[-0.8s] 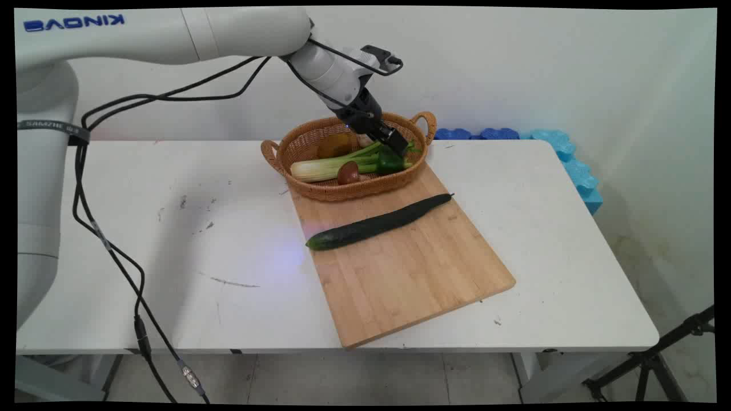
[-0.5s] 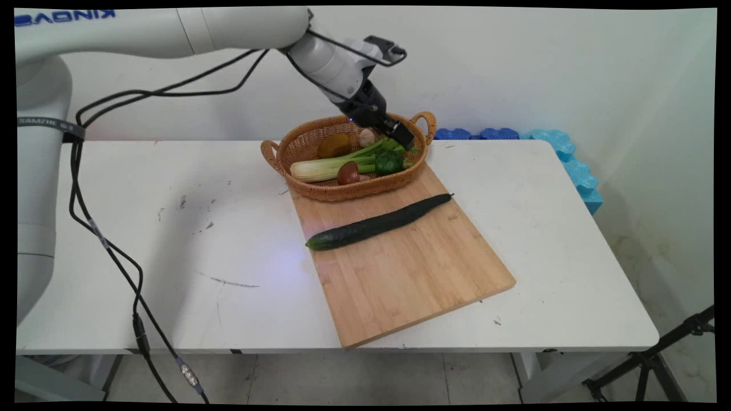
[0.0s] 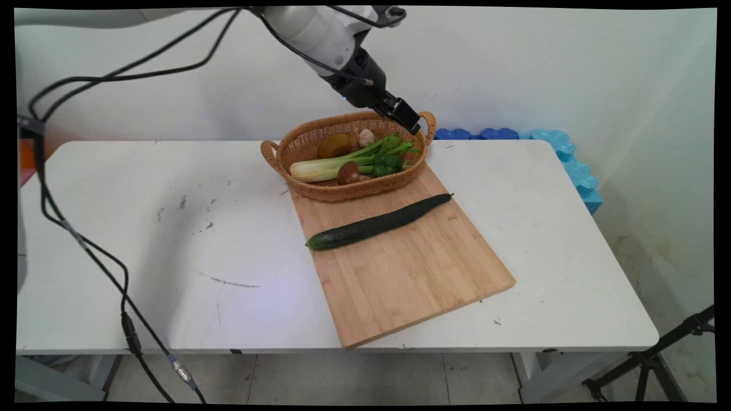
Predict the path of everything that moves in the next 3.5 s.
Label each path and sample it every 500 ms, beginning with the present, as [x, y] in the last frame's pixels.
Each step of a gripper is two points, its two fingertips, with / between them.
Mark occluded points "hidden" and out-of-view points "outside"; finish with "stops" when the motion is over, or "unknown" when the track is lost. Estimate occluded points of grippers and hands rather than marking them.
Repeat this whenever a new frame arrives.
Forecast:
long dark green cucumber: [379, 224] [379, 224] [379, 224] [379, 224] [379, 221] [376, 202] [369, 168] [361, 134]
black robot gripper: [415, 134]/[420, 124] [390, 173]/[396, 164] [366, 211]/[373, 203] [351, 235]/[358, 226] [348, 239]/[354, 229] [344, 221]/[350, 211] [337, 183]/[342, 174] [329, 146]/[335, 136]

